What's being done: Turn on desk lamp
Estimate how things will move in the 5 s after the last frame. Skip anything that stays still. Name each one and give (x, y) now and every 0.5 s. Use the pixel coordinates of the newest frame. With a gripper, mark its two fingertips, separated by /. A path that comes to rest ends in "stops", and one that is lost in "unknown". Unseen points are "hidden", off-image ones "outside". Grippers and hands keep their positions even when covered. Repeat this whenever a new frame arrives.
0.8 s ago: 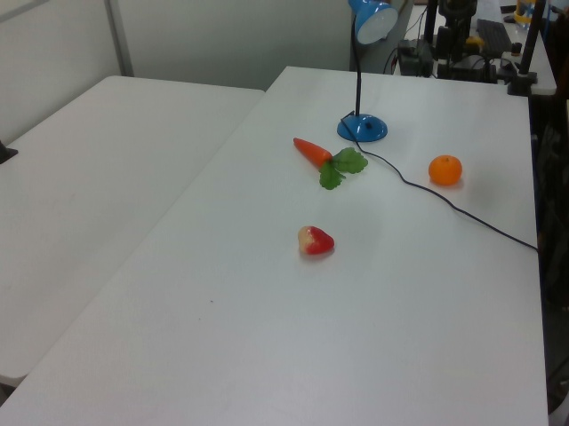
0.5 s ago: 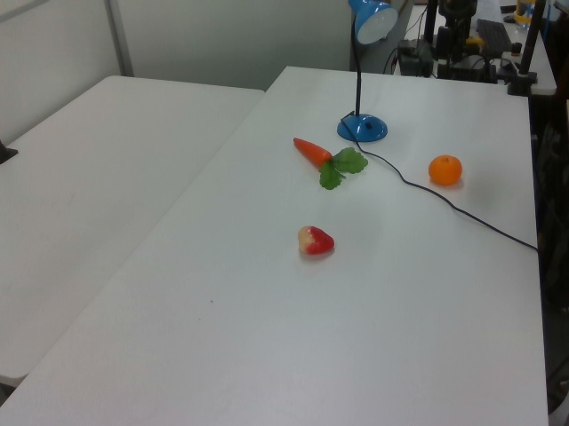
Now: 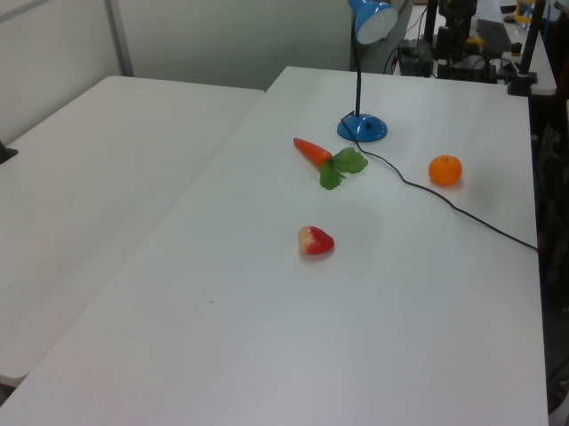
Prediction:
gripper: (456, 61)/(443, 74) (454, 66)/(444, 76) (446, 72)/(445, 73) (432, 72)/(432, 73) (406, 83)/(405, 84) (382, 105)/(381, 105) (372, 114)/(372, 114) stops

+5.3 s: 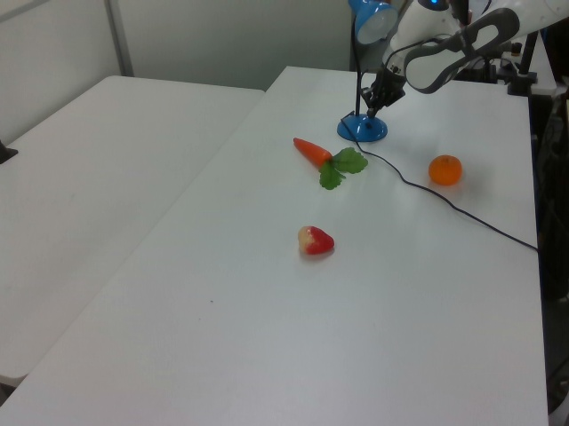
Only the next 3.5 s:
gripper: (371, 115)/(370, 115) (371, 119)/(371, 119) (370, 120)/(370, 120) (369, 120)/(369, 120) (368, 119)/(368, 120) (370, 108)/(369, 108) (390, 98)/(384, 100) (436, 80)/(418, 93)

